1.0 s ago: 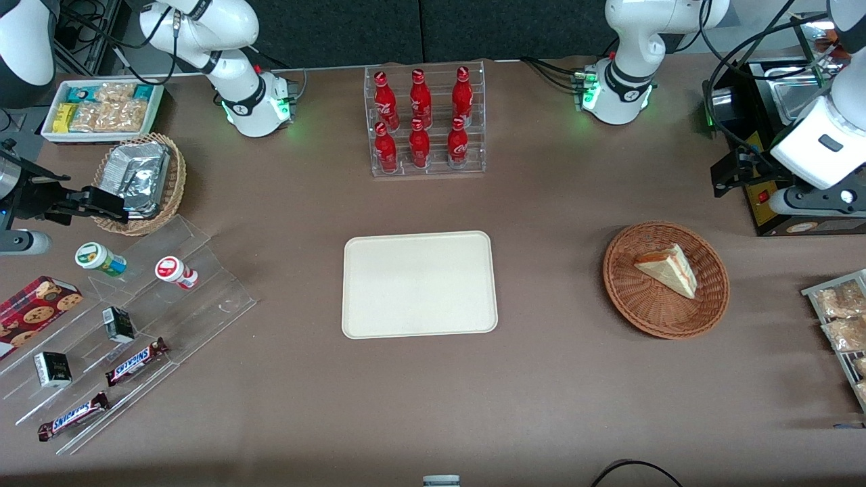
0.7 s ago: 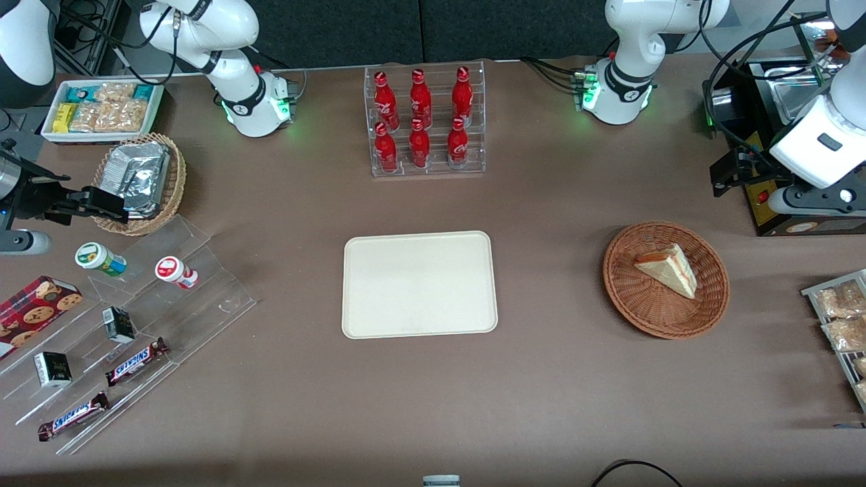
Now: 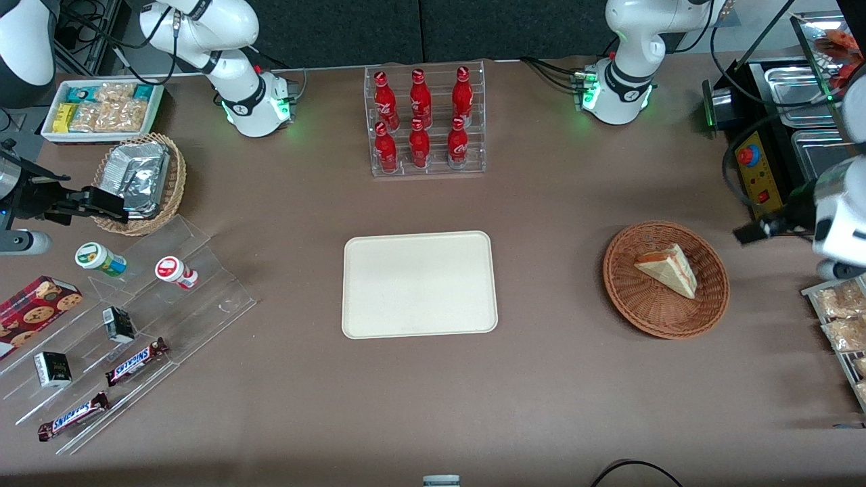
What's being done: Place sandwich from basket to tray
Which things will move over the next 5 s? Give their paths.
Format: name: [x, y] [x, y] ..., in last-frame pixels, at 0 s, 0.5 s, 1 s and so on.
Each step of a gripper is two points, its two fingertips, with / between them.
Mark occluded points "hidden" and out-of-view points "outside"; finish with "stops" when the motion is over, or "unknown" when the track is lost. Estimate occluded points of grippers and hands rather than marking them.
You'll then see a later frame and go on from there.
triangular sandwich: [668, 269] [668, 269] [669, 269] [670, 271] [671, 273] [652, 267] [612, 260] [538, 267] [464, 274] [437, 284] [432, 280]
gripper: [738, 239]/[782, 215] [694, 277]/[719, 246] [684, 272]/[704, 243] [671, 280]/[688, 251] [665, 276]/[675, 259] [673, 271]/[679, 261] [598, 256]/[604, 250] [497, 236]/[504, 232] [446, 261]/[454, 260] [435, 275]/[443, 274] [427, 275]/[438, 275]

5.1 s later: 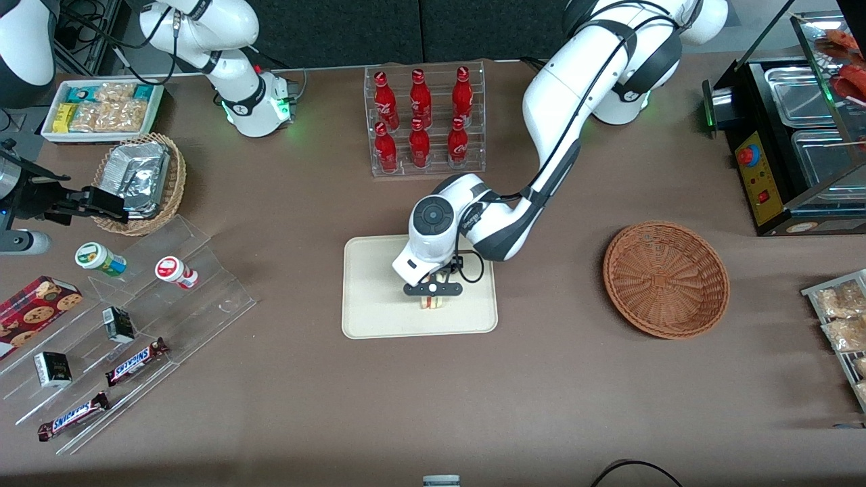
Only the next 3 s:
gripper: [424, 275]/[441, 275] [428, 273]/[466, 272] [496, 268]/[539, 264] [609, 241]/[657, 241] [686, 211]/[737, 211] [713, 169]/[769, 167] [723, 167]/[781, 165]

